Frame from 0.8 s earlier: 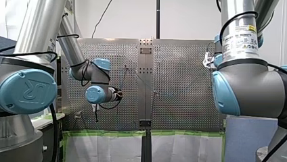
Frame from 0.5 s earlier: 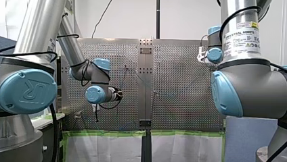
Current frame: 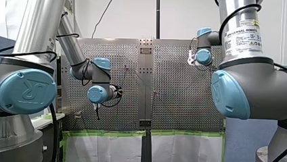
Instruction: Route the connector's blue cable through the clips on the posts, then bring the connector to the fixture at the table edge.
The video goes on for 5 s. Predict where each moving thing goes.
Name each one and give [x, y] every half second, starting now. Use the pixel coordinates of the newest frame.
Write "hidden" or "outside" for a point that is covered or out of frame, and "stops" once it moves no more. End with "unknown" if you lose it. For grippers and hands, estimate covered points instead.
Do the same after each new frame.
thin blue cable with connector: [145, 84] [142, 82] [139, 81] [136, 80] [135, 82] [133, 83] stops
robot's left gripper: [120, 92] [115, 89] [114, 89] [115, 89] [117, 89] [111, 92] [105, 94] stops
robot's right gripper: [207, 60] [194, 71] [186, 81] [174, 81] [160, 85] [151, 90] [146, 92] stops

